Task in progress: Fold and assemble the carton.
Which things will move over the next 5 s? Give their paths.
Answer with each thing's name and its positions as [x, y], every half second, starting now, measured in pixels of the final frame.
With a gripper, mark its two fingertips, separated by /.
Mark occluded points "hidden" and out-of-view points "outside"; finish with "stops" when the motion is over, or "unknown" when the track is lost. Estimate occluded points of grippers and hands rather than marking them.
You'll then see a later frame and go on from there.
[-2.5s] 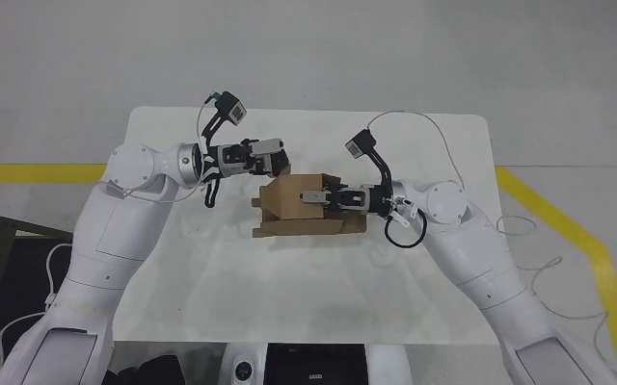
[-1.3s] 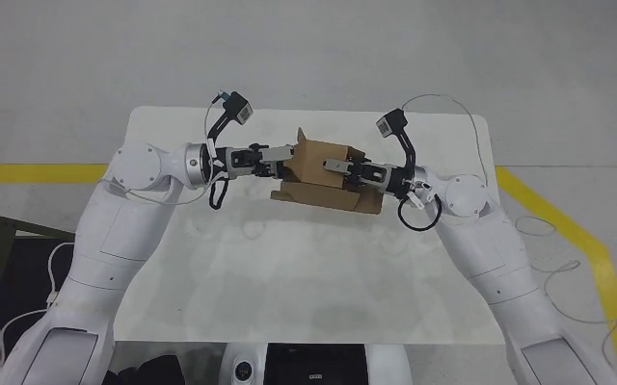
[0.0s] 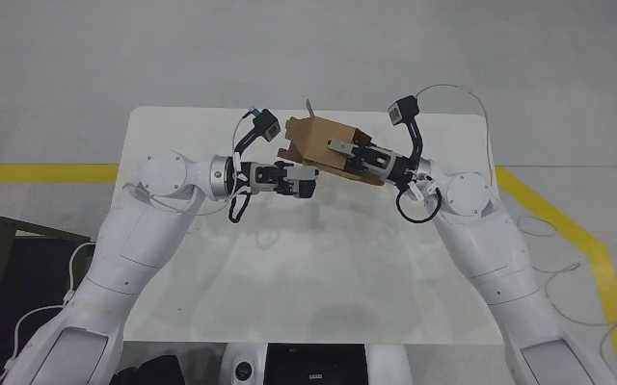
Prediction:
brown cardboard carton: [329, 147] [326, 144] [331, 149] [341, 162] [348, 167] [347, 166] [347, 166] [344, 165] [357, 151] [365, 140] [352, 142]
robot's left gripper: [315, 185]/[316, 172] [313, 181]/[313, 167] [304, 170]/[303, 157] [268, 154]/[272, 146] [257, 160]/[274, 150] [282, 172]/[301, 167] [291, 174]/[308, 169] [295, 172]/[311, 167] [294, 169]/[309, 163] [290, 175]/[306, 172] [295, 174]/[313, 172]
robot's right gripper: [327, 142]/[327, 142] [315, 156]/[315, 156] [326, 150]/[326, 150] [340, 158]/[340, 158] [350, 164]/[350, 164] [351, 164]/[351, 164] [344, 167]/[343, 167] [338, 171]/[337, 171] [345, 160]/[345, 160] [364, 134]/[364, 134] [349, 139]/[349, 139]

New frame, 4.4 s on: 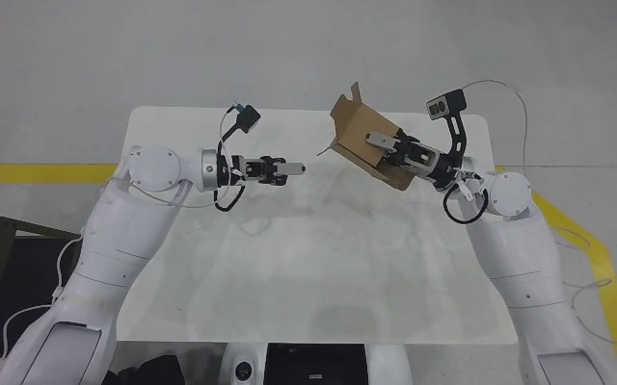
brown cardboard carton: [367, 140] [354, 141] [346, 150] [337, 156] [332, 161] [337, 168] [333, 195] [329, 202] [335, 186] [333, 181] [329, 183]
robot's left gripper: [287, 172]/[303, 168] [297, 177]/[315, 176] [284, 159]/[301, 154] [291, 162]/[308, 158] [296, 165]/[312, 162] [293, 163]/[310, 159] [270, 148]/[287, 140] [282, 159]/[300, 153] [289, 168]/[306, 165] [296, 174]/[312, 173] [295, 173]/[312, 172]
robot's right gripper: [365, 136]/[365, 136] [351, 137]/[351, 137] [344, 148]/[343, 149] [334, 156]/[333, 156] [330, 160]/[330, 160] [335, 162]/[335, 162] [330, 204]/[329, 204] [321, 212]/[320, 212] [334, 182]/[333, 182] [329, 180]/[329, 180] [323, 185]/[323, 185]

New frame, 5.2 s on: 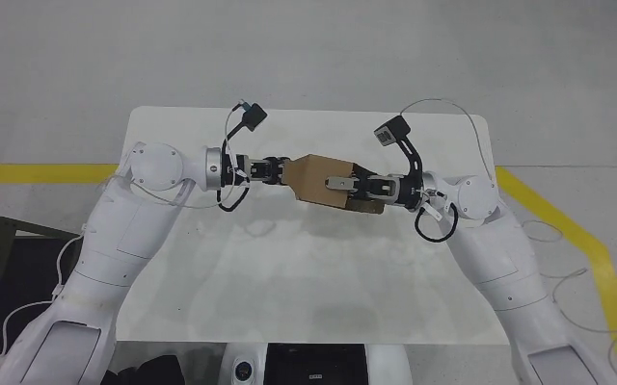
brown cardboard carton: [329, 183] [338, 182] [338, 185] [335, 184] [332, 184] [331, 184] [329, 185] [331, 187] [329, 199] [324, 210] [323, 209]
robot's left gripper: [292, 172]/[310, 171] [276, 154]/[292, 154] [283, 170]/[302, 180] [270, 166]/[292, 171] [271, 168]/[293, 172] [279, 172]/[299, 176] [286, 176]/[305, 182] [284, 172]/[304, 178] [264, 152]/[285, 167] [251, 143]/[274, 177] [257, 155]/[278, 209]
robot's right gripper: [325, 182]/[325, 182] [334, 181]/[334, 181] [333, 182]/[333, 182] [331, 183]/[331, 183] [327, 183]/[326, 183] [323, 184]/[323, 184] [320, 185]/[319, 185] [320, 185]/[320, 185] [321, 200]/[321, 200] [309, 207]/[310, 208] [326, 195]/[331, 205]

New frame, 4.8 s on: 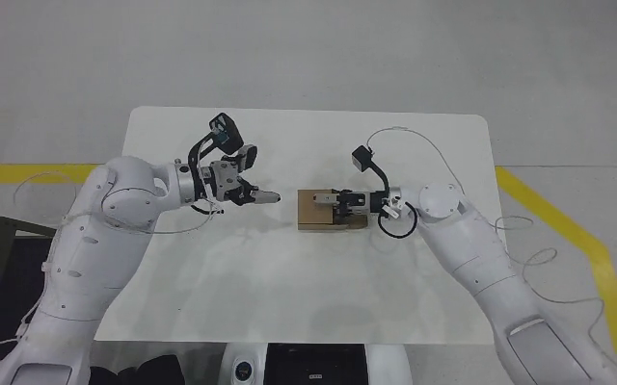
brown cardboard carton: [323, 210] [324, 209] [324, 209] [324, 209] [324, 209] [323, 208] [315, 209] [310, 214] stops
robot's left gripper: [256, 153]/[279, 201] [260, 157]/[282, 217] [260, 157]/[282, 218] [271, 183]/[286, 241] [283, 189]/[298, 245] [289, 184]/[307, 235] [293, 184]/[309, 235] [295, 187]/[308, 239] [293, 190]/[305, 243] stops
robot's right gripper: [315, 198]/[323, 207] [344, 196]/[344, 202] [356, 206]/[353, 209] [349, 222]/[351, 224] [346, 227]/[348, 232] [343, 218]/[343, 226] [333, 221]/[331, 227] [322, 214]/[320, 222] [318, 208]/[314, 218] [345, 209]/[339, 217] [335, 195]/[334, 200]

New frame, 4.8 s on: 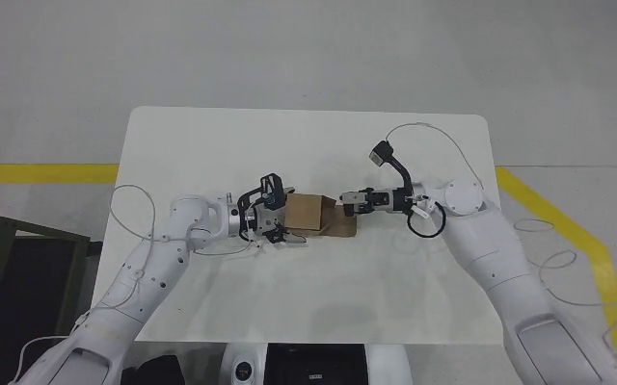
robot's right gripper: [342, 198]/[340, 204] [327, 203]/[327, 206] [328, 214]/[329, 218] [321, 213]/[320, 221] [319, 208]/[318, 218] [310, 213]/[307, 225] [330, 203]/[325, 215] [348, 208]/[343, 218] [344, 213]/[340, 225] [333, 203]/[331, 216] [321, 203]/[317, 216]

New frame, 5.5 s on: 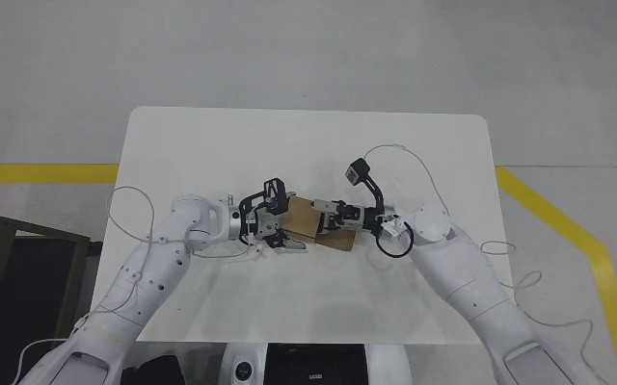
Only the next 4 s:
brown cardboard carton: [309, 221] [304, 219] [299, 216] [296, 215] [295, 214] [298, 211] [303, 209] stops
robot's left gripper: [295, 196]/[305, 250] [289, 193]/[300, 246] [275, 182]/[286, 236] [282, 181]/[289, 237] stops
robot's right gripper: [314, 204]/[309, 219] [314, 202]/[309, 218] [313, 201]/[308, 217] [310, 201]/[305, 218] [307, 199]/[302, 217] [301, 194]/[297, 213] [312, 189]/[310, 206] [343, 191]/[343, 204] [345, 209]/[347, 223]

